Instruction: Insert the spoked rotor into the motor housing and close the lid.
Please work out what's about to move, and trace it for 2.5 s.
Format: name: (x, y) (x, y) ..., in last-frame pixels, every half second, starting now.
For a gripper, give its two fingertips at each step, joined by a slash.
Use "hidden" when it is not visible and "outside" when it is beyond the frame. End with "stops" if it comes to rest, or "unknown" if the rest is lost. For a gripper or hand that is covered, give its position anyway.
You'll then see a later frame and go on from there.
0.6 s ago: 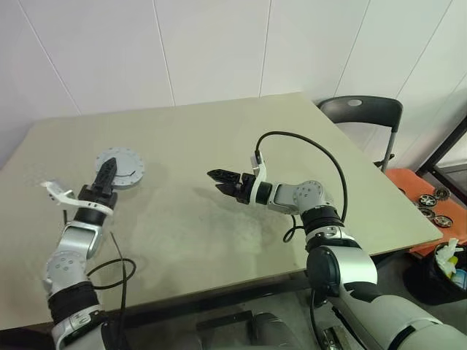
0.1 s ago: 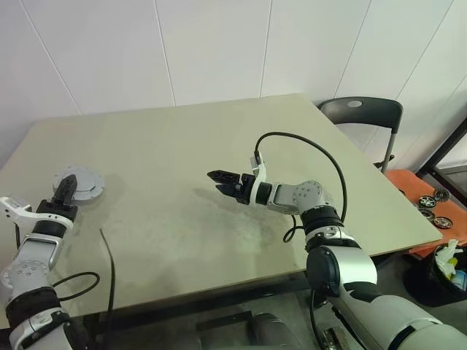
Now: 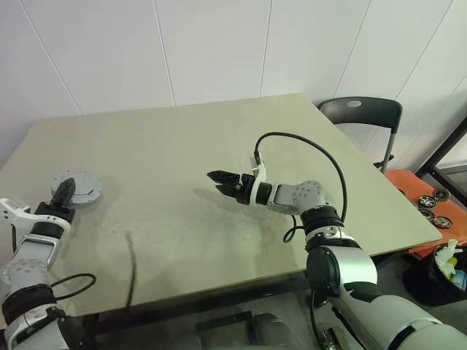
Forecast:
round gray motor housing: (77, 189) (78, 196) (79, 204) (41, 226) stops
left gripper: (72, 178)/(72, 190) (82, 188)/(81, 199) (91, 197)/(89, 209) (52, 223)/(50, 233) (29, 227)/(23, 234) (63, 179)/(41, 178)

